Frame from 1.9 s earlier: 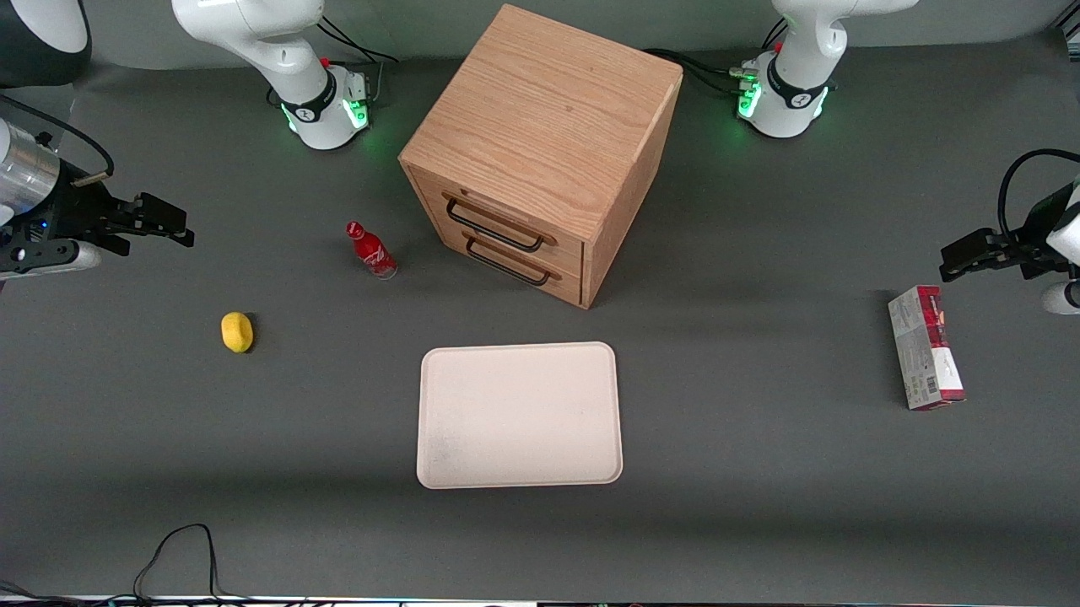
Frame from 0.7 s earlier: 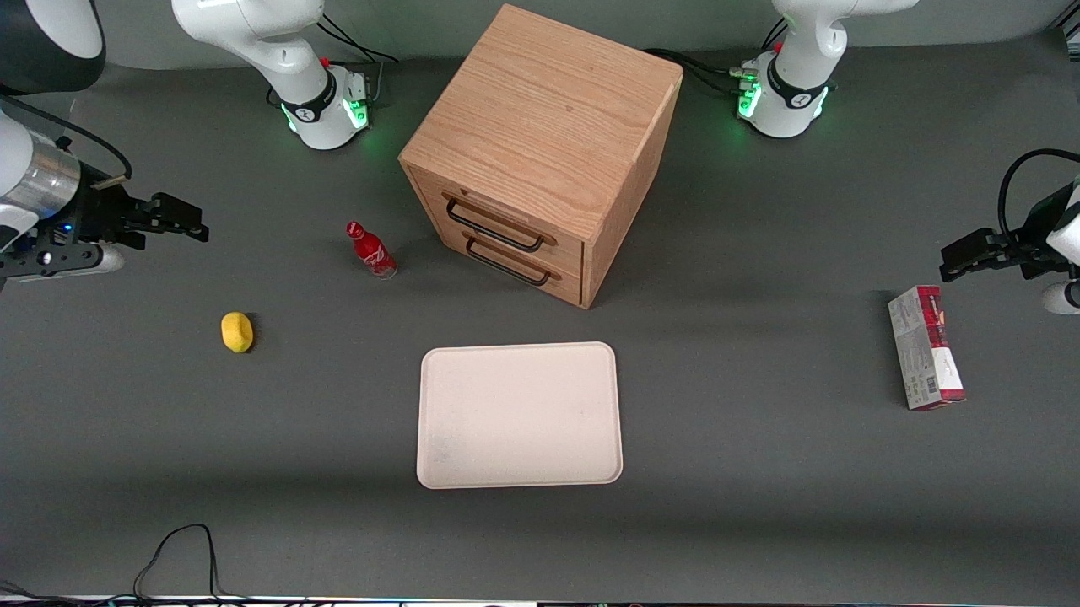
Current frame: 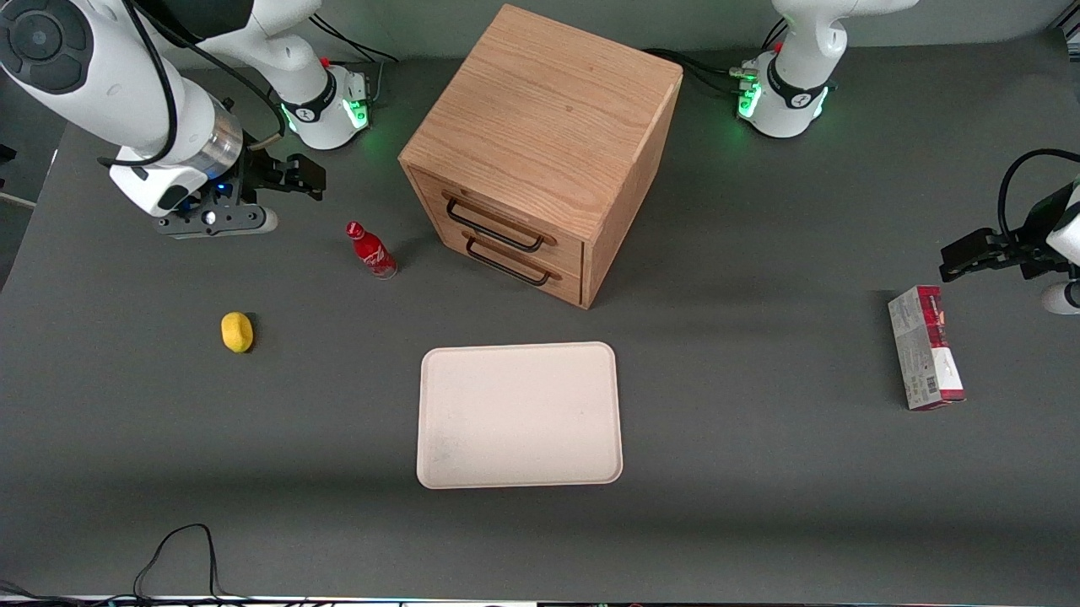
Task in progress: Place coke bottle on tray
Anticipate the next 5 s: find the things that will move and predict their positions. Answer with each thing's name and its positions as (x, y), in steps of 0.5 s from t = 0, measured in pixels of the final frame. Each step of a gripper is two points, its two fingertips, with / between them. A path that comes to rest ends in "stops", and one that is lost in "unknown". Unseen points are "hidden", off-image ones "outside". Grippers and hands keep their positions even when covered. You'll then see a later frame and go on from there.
red coke bottle: (371, 250) (371, 250) (371, 250) (371, 250) (371, 250) (371, 250) (369, 251) (362, 255) (346, 263) (314, 286) (324, 314)
gripper: (257, 199)/(317, 194) (260, 186)/(316, 182) (308, 219)/(358, 214) (325, 234)/(371, 229) (336, 237)/(381, 233) (338, 236)/(383, 232) (355, 238)/(370, 236) (353, 239)/(368, 237) (321, 251)/(339, 251) (279, 273)/(299, 274) (293, 302)/(313, 304)

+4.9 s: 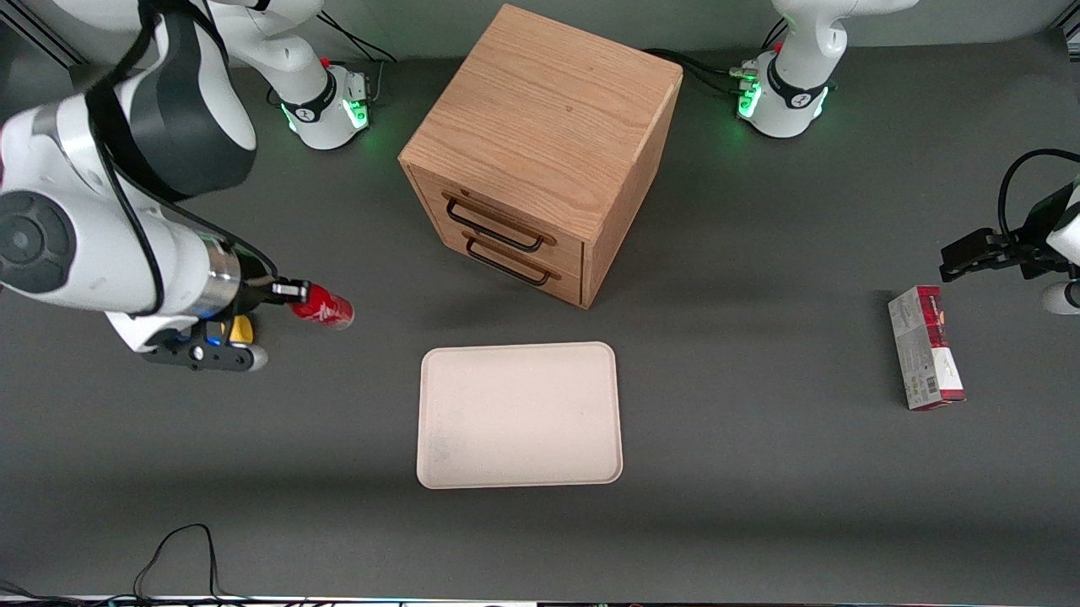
red coke bottle: (317, 305) (364, 364) (398, 408) (414, 430) (431, 442) (437, 446) stops
gripper: (286, 294)/(306, 296) (343, 361)/(361, 365) (375, 400)/(391, 406) (387, 417)/(403, 424) (412, 429)/(427, 436) (417, 431)/(432, 438) (399, 426)/(441, 446) (397, 424)/(441, 447) (372, 395)/(420, 416) (295, 328)/(347, 334) (238, 271)/(291, 268)

